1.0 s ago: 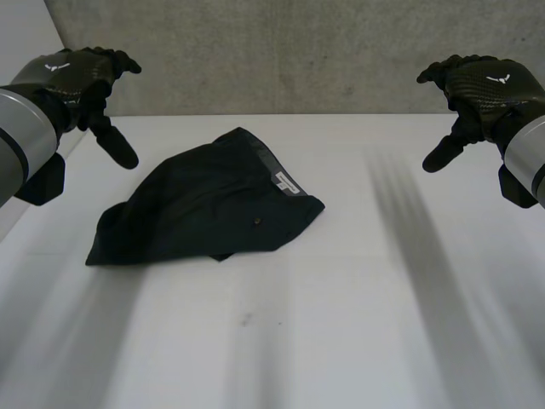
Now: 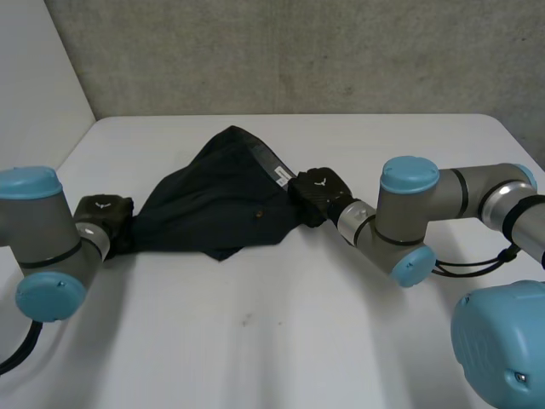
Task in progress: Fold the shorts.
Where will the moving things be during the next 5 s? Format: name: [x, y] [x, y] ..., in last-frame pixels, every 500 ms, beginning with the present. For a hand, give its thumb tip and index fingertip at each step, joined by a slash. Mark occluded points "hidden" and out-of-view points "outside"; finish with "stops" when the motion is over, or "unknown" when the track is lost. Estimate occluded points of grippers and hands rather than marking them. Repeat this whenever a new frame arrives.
dark shorts: [216, 200] [266, 216] [283, 266] [283, 266] [277, 244] [263, 190] [274, 202] [272, 116] [275, 135] [280, 209] [278, 222]
left robot hand: [128, 245]/[132, 223] [170, 228]/[177, 208] [163, 260]/[182, 210] [159, 271]/[178, 232] [148, 235]/[167, 203] [128, 130]/[144, 96] [163, 136]/[176, 115] outside [182, 250]/[199, 222] [171, 270]/[189, 228] [156, 288]/[174, 236]
right robot hand: [307, 221]/[293, 193] [359, 253]/[342, 226] [375, 276]/[347, 204] [349, 293]/[326, 236] [346, 262]/[326, 219] [378, 159]/[361, 127] [374, 148]/[357, 124] outside [359, 253]/[336, 227] [378, 273]/[354, 230] [395, 291]/[372, 237]

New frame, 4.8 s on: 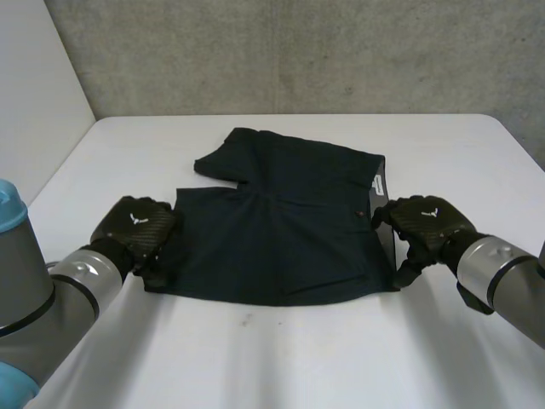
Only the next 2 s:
dark shorts: [278, 222] [278, 222] [278, 222] [279, 255] [290, 262]
left robot hand: [158, 281]/[177, 223] [152, 297]/[170, 254] [155, 291]/[172, 261] [136, 341]/[162, 308] [169, 218]/[186, 183]
right robot hand: [399, 282]/[375, 222] [389, 304]/[369, 260] [395, 291]/[376, 258] [406, 322]/[384, 286] [427, 258]/[414, 233]

